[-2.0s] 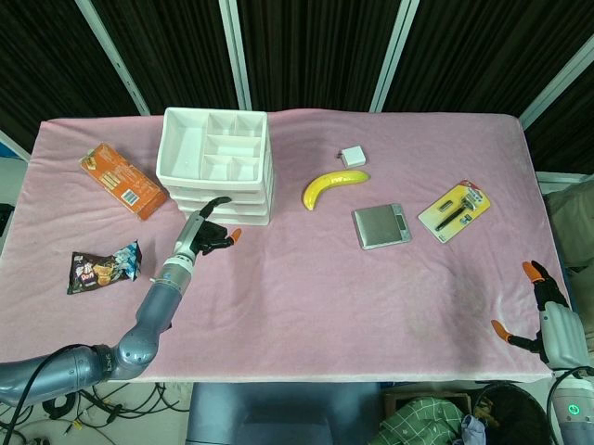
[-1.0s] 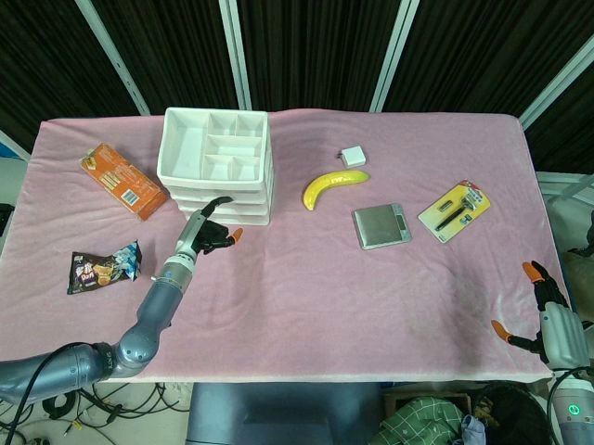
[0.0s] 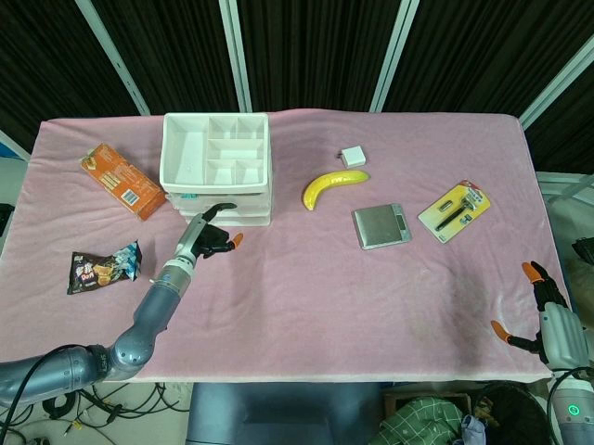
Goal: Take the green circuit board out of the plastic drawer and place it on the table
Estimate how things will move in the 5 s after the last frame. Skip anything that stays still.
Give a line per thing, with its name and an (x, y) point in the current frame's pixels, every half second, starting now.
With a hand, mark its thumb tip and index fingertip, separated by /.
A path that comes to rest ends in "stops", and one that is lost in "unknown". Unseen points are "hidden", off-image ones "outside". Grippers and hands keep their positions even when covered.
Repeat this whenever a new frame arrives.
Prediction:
green circuit board: hidden (200, 189) (197, 192) (197, 192) (197, 192) (197, 192) (199, 197) (197, 211) (197, 221) stops
clear plastic drawer: (220, 184) (218, 190) (215, 193) (215, 193) (215, 193) (215, 193) (217, 199) (216, 212) (216, 221) stops
small orange cap: hidden (182, 188) (179, 191) (179, 191) (179, 191) (179, 191) (180, 197) (179, 209) (179, 219) stops
teal binder clip: (188, 194) (187, 199) (184, 201) (184, 201) (184, 201) hidden hidden hidden (185, 234) stops
left robot hand: (241, 234)/(236, 206) (239, 241)/(235, 212) (227, 249)/(224, 217) (216, 264)/(215, 224) (207, 251)/(210, 206) (199, 238)/(200, 197) (204, 241)/(207, 215) (201, 253)/(205, 230) (201, 263)/(207, 241) (199, 265)/(205, 237) (192, 248)/(198, 200)

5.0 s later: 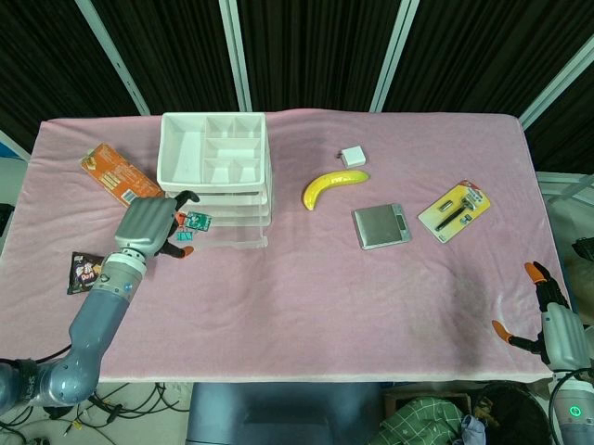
green circuit board: (197, 222) (197, 222) (197, 222) (197, 222) (199, 224) (199, 224) (199, 224) (201, 221) (202, 227) (194, 266) (185, 305)
left robot hand: (192, 248)/(198, 200) (191, 233)/(193, 202) (197, 236)/(200, 208) (197, 238)/(199, 210) (199, 241)/(200, 215) (198, 238)/(199, 214) (197, 237)/(200, 215) (198, 234)/(201, 211) (198, 241)/(203, 216) (187, 280)/(196, 254) (177, 317)/(187, 295)

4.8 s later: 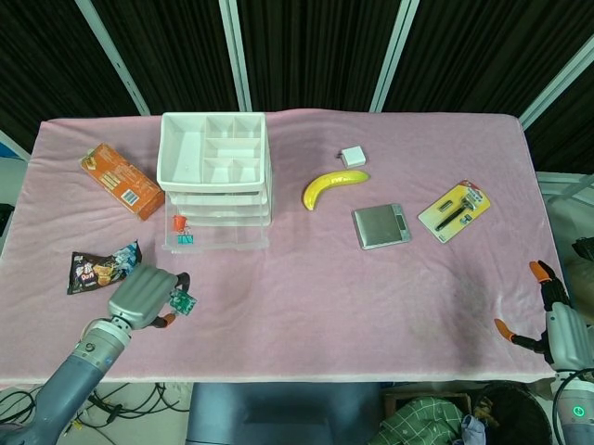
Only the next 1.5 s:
left robot hand: (174, 315)/(185, 291) (181, 321)/(191, 300) (181, 323)/(189, 299) (176, 316)/(193, 265)

